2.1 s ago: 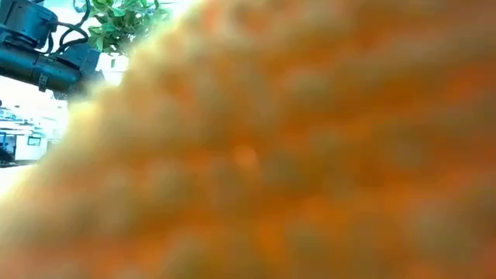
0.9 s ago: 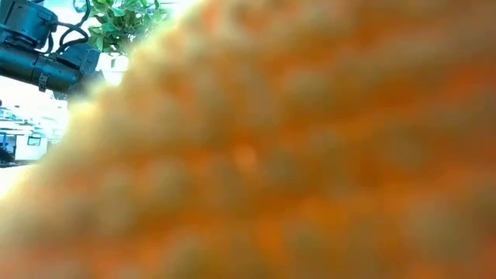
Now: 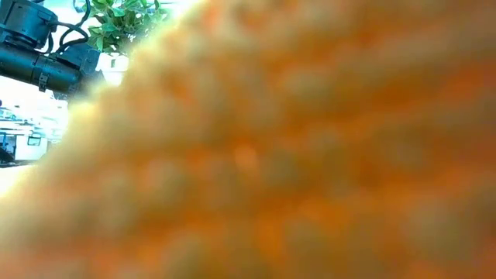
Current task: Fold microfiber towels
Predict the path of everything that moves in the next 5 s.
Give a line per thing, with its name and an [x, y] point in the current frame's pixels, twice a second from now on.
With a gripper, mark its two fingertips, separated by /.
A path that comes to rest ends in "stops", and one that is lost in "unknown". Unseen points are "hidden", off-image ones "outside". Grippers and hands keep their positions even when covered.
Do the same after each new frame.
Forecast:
black robot gripper: [147, 107]/[143, 112] [147, 107]/[143, 112] [152, 85]/[149, 90] [154, 63]/[151, 67] [146, 46]/[143, 51] [156, 60]/[150, 66] [165, 68]/[157, 74] [169, 53]/[161, 62] [165, 61]/[154, 70] [142, 112]/[124, 119] [122, 153]/[101, 156]

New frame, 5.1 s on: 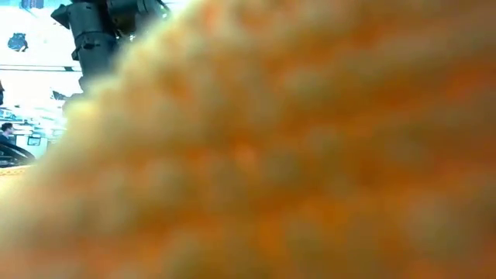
black robot gripper: [119, 161]/[97, 163] [120, 168]/[106, 169] [120, 170]/[113, 171] [122, 170]/[117, 171] [124, 170]/[120, 171] [138, 164]/[133, 165] [159, 153]/[154, 154] [164, 152]/[160, 153] stops

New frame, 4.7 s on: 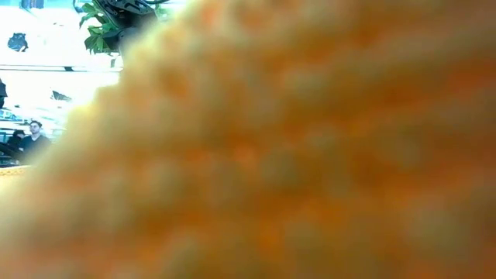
black robot gripper: [166, 153]/[161, 155] [166, 153]/[161, 155] [166, 153]/[161, 155] [166, 153]/[161, 155] [166, 153]/[161, 155] [171, 138]/[166, 139] [175, 118]/[171, 120] [175, 118]/[171, 120] [175, 118]/[171, 120] [175, 121]/[171, 123] [176, 144]/[172, 146]

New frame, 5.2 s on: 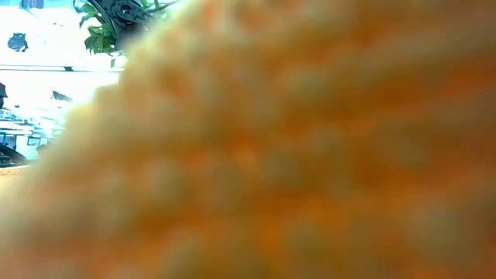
black robot gripper: [177, 153]/[172, 155] [177, 155]/[172, 157] [177, 155]/[172, 157] [166, 157]/[162, 158] [157, 163]/[153, 164] [153, 170]/[147, 171] [155, 173]/[145, 174] [161, 173]/[150, 175] [174, 172]/[163, 174] outside outside

